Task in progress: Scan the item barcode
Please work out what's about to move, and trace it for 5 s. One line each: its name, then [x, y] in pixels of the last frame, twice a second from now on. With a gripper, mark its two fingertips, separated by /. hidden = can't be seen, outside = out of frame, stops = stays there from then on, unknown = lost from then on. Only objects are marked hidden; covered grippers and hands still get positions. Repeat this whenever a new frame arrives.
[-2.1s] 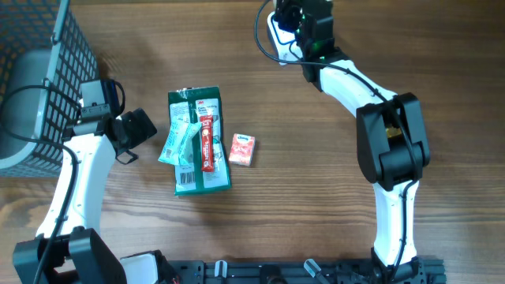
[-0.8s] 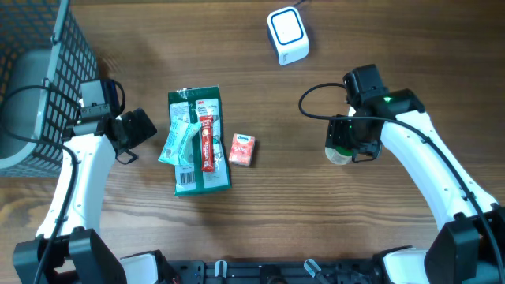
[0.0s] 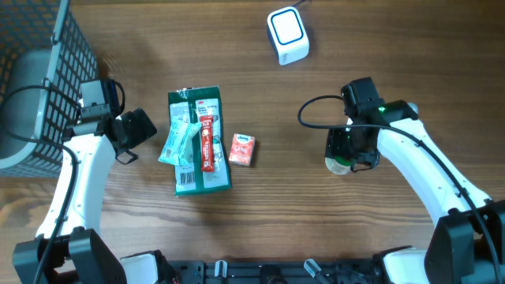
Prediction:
green-lidded jar: [340, 161] [340, 161] [340, 161] [342, 156] [346, 149] [349, 147] [349, 146] [357, 146] [362, 146] stops
robot's right gripper: [330, 152]/[354, 157] [329, 152]/[354, 157] [329, 152]/[354, 157] [333, 144]/[357, 148] [334, 141]/[364, 144] [332, 113]/[371, 113] [317, 124]/[331, 124] [339, 133]/[355, 134] [300, 117]/[309, 118] [242, 130]/[252, 130] [240, 134]/[249, 134]

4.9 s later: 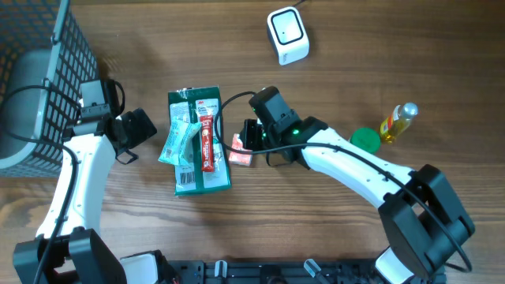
small pink tissue pack: [242, 150] [242, 150] [242, 150] [241, 150] [255, 145] [281, 144] [276, 146] [287, 129] hidden hidden [324, 122]
robot's right gripper: [241, 135]/[250, 136] [241, 133]/[249, 134] [241, 144]/[253, 147] [245, 149]/[256, 152] [257, 152]/[258, 152] [293, 137]/[293, 137] [286, 137]/[286, 137] [309, 65]/[311, 65] [297, 31]/[298, 30] [306, 19]/[307, 18] [348, 84]/[349, 84]

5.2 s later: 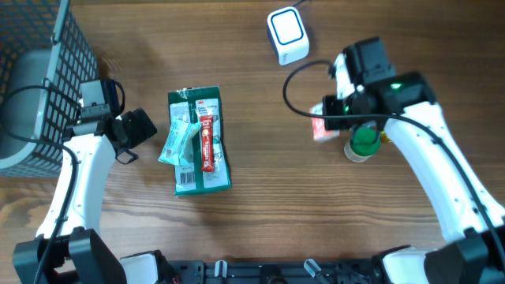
small pink tissue pack: [324, 122] [317, 142] [318, 145] [321, 143] [326, 140] [329, 139] stops
red stick sachet: [207, 144] [207, 144] [207, 144] [207, 144] [207, 144] [207, 144] [206, 143] [209, 143] [216, 142] [216, 143] [226, 135]
robot's right gripper: [329, 117]/[330, 116] [319, 143]/[320, 143] [319, 144]/[320, 144] [315, 124]/[337, 124] [289, 140]/[299, 140] [266, 118]/[276, 118] [200, 159]/[215, 152] [211, 161]/[211, 161] [256, 142]/[256, 142] [218, 154]/[230, 144] [219, 165]/[222, 162]

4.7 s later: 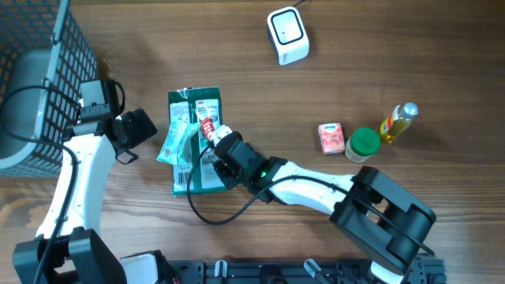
red stick sachet: [216, 143] [235, 127] [256, 111] [262, 117] [257, 134] [258, 133] [258, 133] [256, 129] [254, 125] [276, 99] [307, 143]
robot's right gripper: [216, 165]/[228, 155] [224, 154]/[224, 154] [271, 123]/[271, 122] [276, 125]/[277, 125] [269, 147]/[271, 140] [262, 158]/[271, 139] [262, 155]/[273, 145] [265, 152]/[274, 143] [262, 144]/[262, 143] [289, 123]/[289, 123] [320, 174]/[320, 173]

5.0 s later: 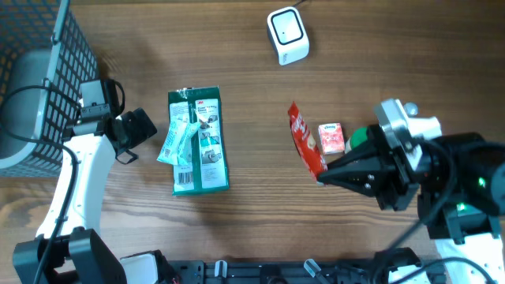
red stick sachet: [307, 143] [304, 135] [301, 128] [301, 103] [307, 31] [287, 34] [298, 44] [320, 97] [330, 136] [330, 143] [330, 143]
robot's right gripper: [320, 174]/[320, 173] [295, 132]/[295, 132] [292, 143]/[292, 143] [301, 140]/[301, 140] [304, 43]/[304, 43] [288, 46]/[289, 46] [294, 54]/[295, 54] [331, 98]/[332, 98] [335, 137]/[337, 137] [312, 132]/[322, 132] [181, 131]/[204, 130]

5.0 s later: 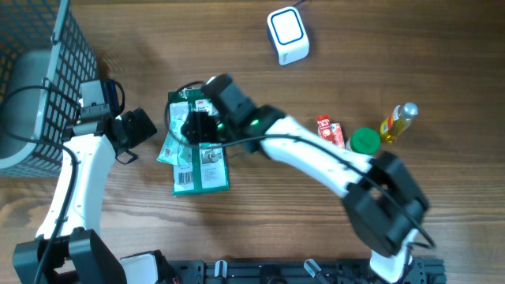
light teal packet: [178, 142] [178, 142] [201, 127] [229, 133] [242, 145] stops
green 3M glove package: [198, 140] [198, 140] [212, 140] [217, 140] [213, 142] [209, 143] stops
robot's right gripper: [181, 131]/[204, 130] [181, 140]/[193, 140] [191, 137]/[191, 137] [246, 125]/[247, 125] [256, 132]/[256, 132] [247, 133]/[259, 131] [239, 149]/[239, 149] [237, 163]/[237, 163] [248, 160]/[248, 160] [258, 160]/[258, 160] [273, 139]/[273, 139]

